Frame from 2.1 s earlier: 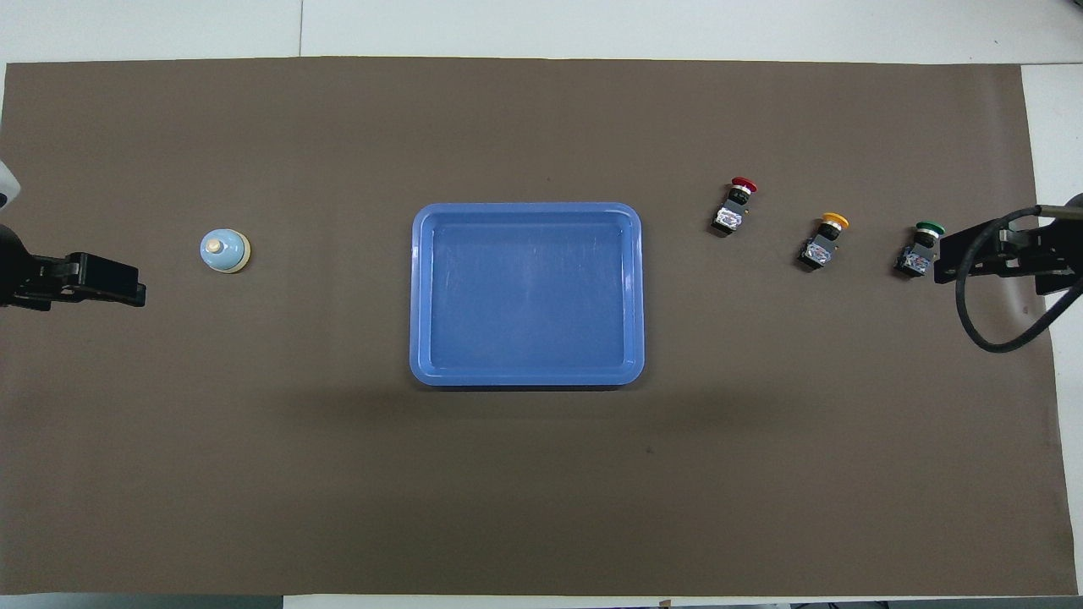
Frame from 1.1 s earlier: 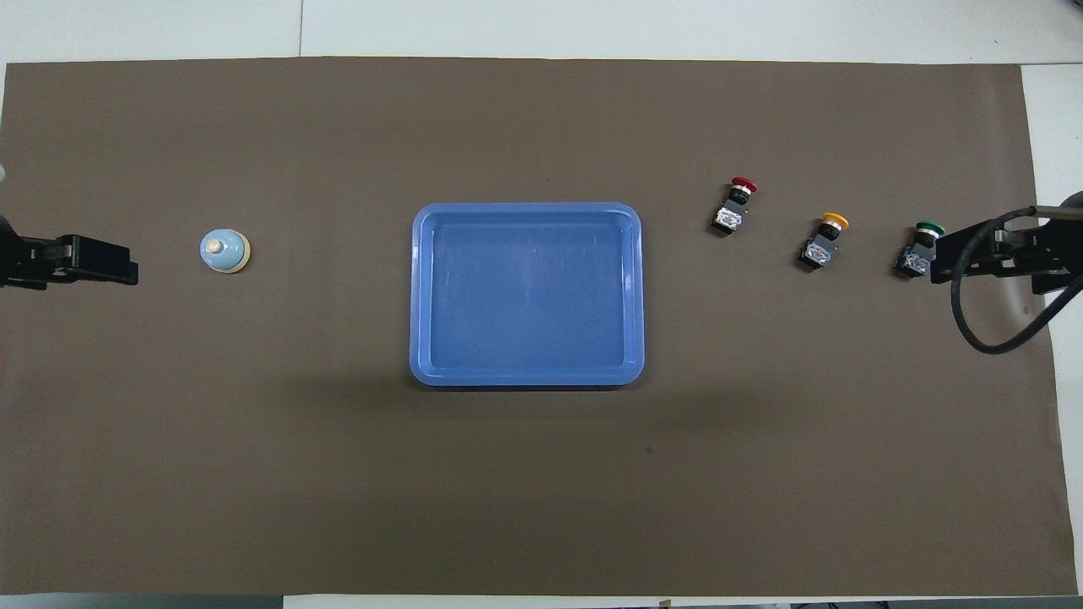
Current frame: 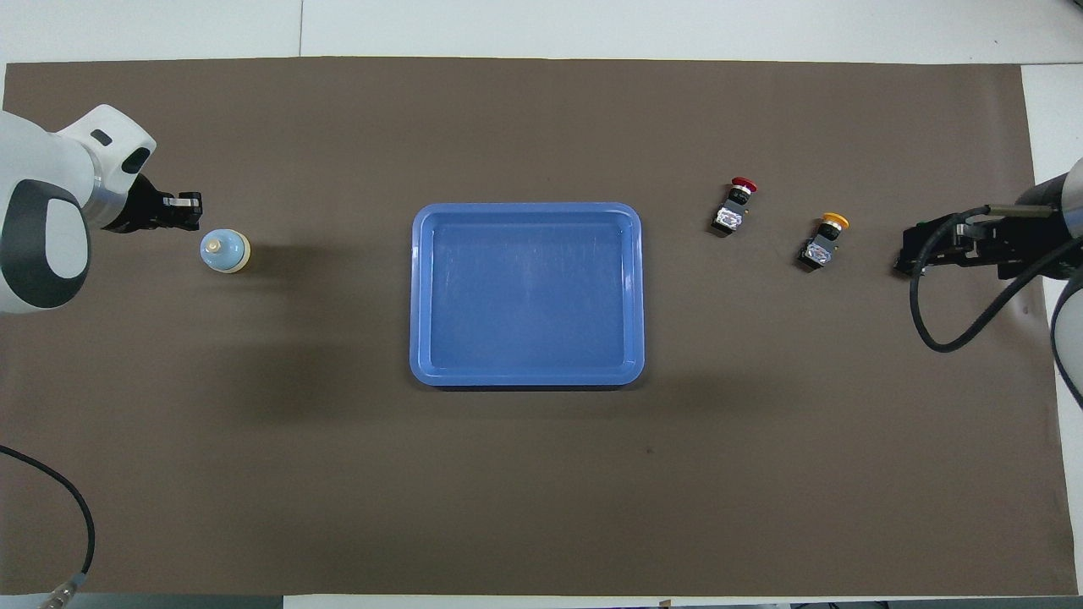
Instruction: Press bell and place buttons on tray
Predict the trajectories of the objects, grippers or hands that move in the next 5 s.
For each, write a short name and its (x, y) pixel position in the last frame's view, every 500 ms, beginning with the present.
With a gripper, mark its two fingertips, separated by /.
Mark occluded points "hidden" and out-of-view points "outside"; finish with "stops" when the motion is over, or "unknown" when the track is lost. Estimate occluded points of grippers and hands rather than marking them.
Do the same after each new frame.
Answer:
robot's left gripper: (185, 216)/(185, 216) (200, 235)/(200, 235) (204, 236)/(204, 236) (159, 227)/(140, 229) (102, 253)/(13, 263) (97, 268)/(4, 277) (100, 275)/(7, 285) (115, 291)/(23, 298) (118, 297)/(27, 301) (118, 297)/(26, 301) (107, 297)/(15, 302)
robot's right gripper: (1001, 266)/(909, 259) (1002, 266)/(910, 259) (1003, 266)/(911, 259) (1003, 262)/(911, 254) (892, 230)/(813, 218) (806, 209)/(739, 196) (775, 208)/(715, 193) (765, 203)/(708, 187) (761, 210)/(707, 193) (752, 217)/(709, 203) (738, 214)/(713, 206)

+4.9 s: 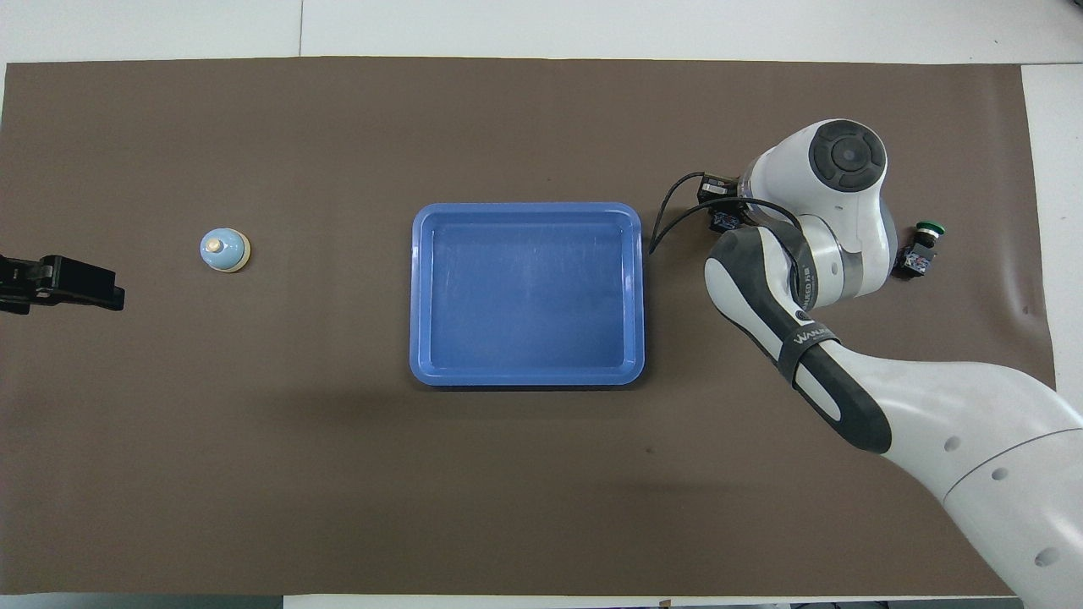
red push button: (731, 203) hidden hidden hidden (580, 306) stops
robot's right gripper: (739, 214)/(714, 206) (669, 231)/(640, 224) (594, 288)/(566, 284) (592, 310)/(566, 305) (601, 313)/(560, 301) (709, 253)/(648, 225) (873, 227)/(808, 200) (873, 257)/(816, 231) (855, 255)/(801, 231) (846, 253)/(796, 230) (829, 247)/(805, 237)

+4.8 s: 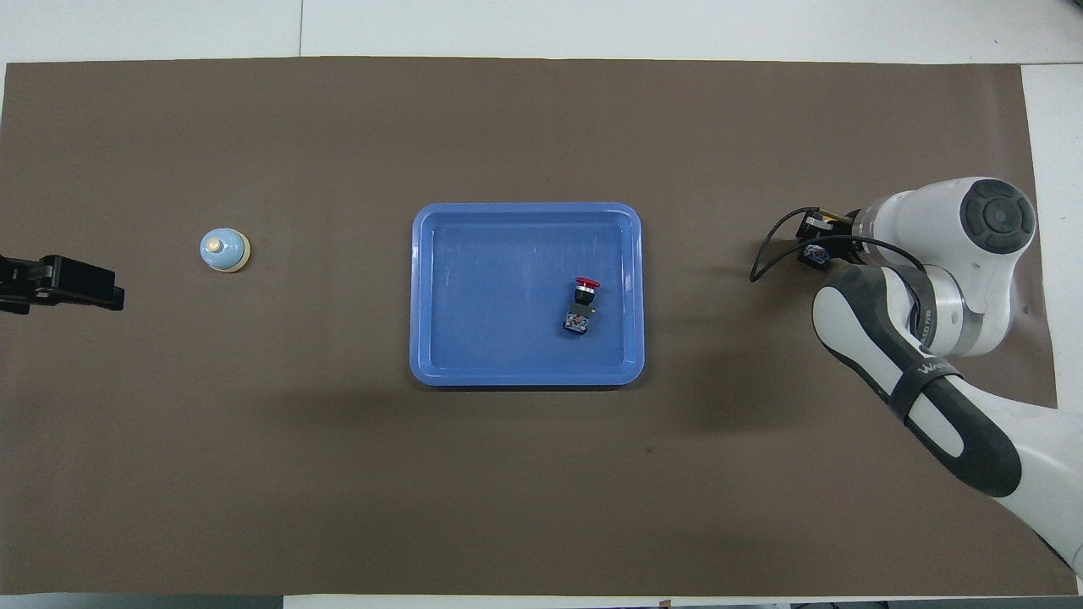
yellow push button: (822, 240) (787, 222) (693, 229) (594, 254) hidden hidden (514, 304) stops
robot's right gripper: (830, 249)/(804, 237) (826, 234)/(800, 224) (707, 227)/(677, 216) (574, 282)/(544, 275) (532, 298)/(504, 292) (529, 308)/(502, 303) (550, 305)/(492, 289) (700, 230)/(635, 202) (892, 202)/(822, 177) (971, 230)/(907, 208) (971, 248)/(911, 227)

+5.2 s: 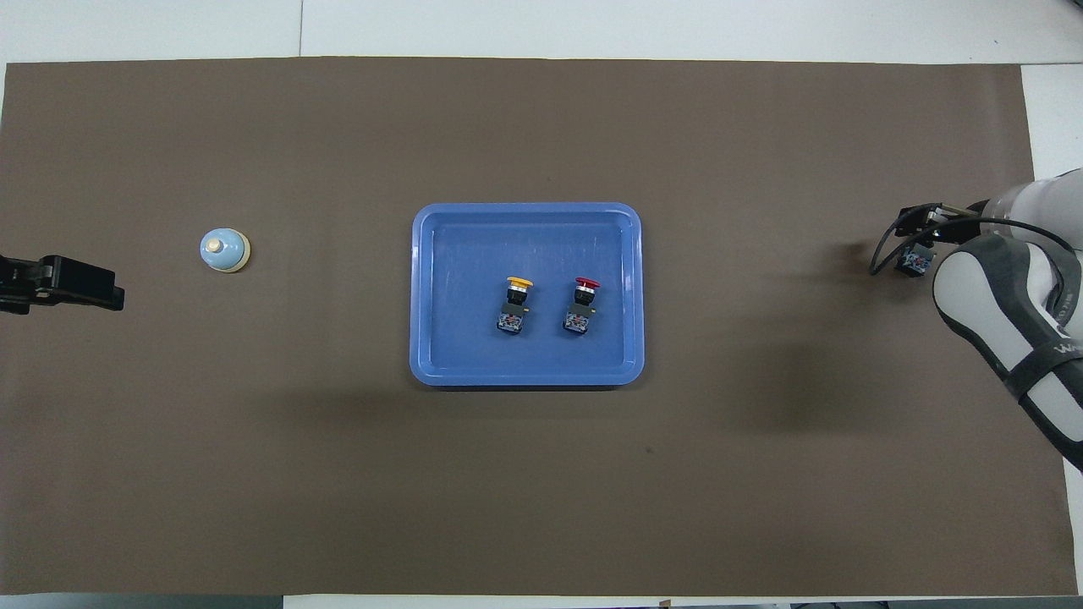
green push button: (921, 249) (921, 249) (921, 249) (861, 228) (775, 201) hidden hidden hidden hidden (454, 306) (454, 306)
robot's right gripper: (960, 248)/(902, 228) (950, 261)/(894, 241) (927, 261)/(903, 252) (906, 241)/(880, 233) (763, 222)/(733, 214) (583, 276)/(553, 270) (491, 296)/(463, 293) (479, 310)/(454, 308) (480, 314)/(431, 311) (542, 267)/(476, 254) (715, 199)/(638, 180)

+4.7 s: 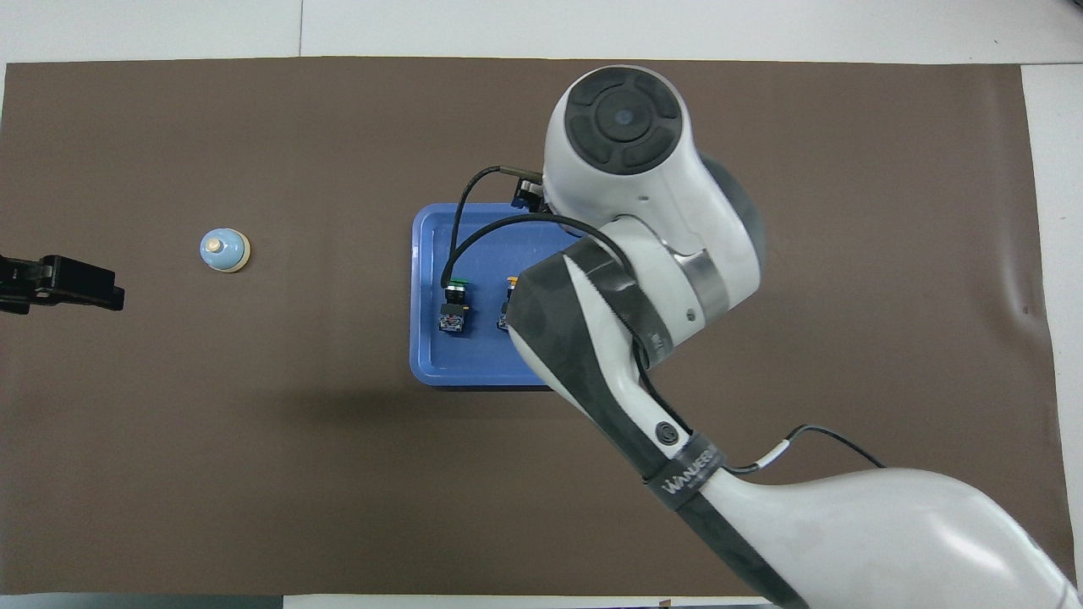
robot's left gripper: (107, 297)/(15, 302) (107, 297)/(15, 302) (107, 297)/(15, 302) (107, 297)/(15, 302) (107, 297)/(15, 302) (107, 297)/(15, 302) (107, 297)/(15, 302) (107, 297)/(15, 302) (107, 297)/(15, 302) (107, 293)/(15, 300) (127, 258)/(78, 263)
robot's right gripper: (610, 232)/(540, 211) (800, 186)/(718, 173) (1012, 207)/(913, 205) (1060, 292)/(955, 287) (1061, 286)/(958, 279) (1061, 286)/(959, 278) (1065, 286)/(963, 278) (1033, 285)/(937, 278) (1032, 301)/(935, 294) stops

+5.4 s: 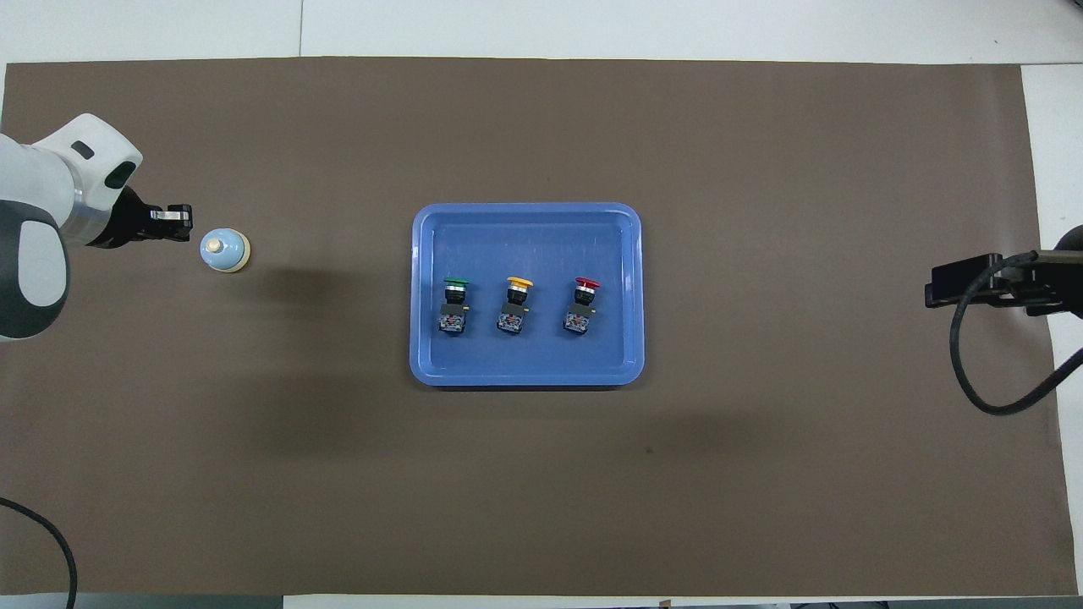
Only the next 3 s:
robot's left gripper: (172, 228)/(171, 228) (193, 234)/(192, 234) (198, 231)/(198, 231) (172, 230)/(168, 230) (109, 241)/(32, 249) (108, 274)/(14, 280) (107, 276)/(11, 281)

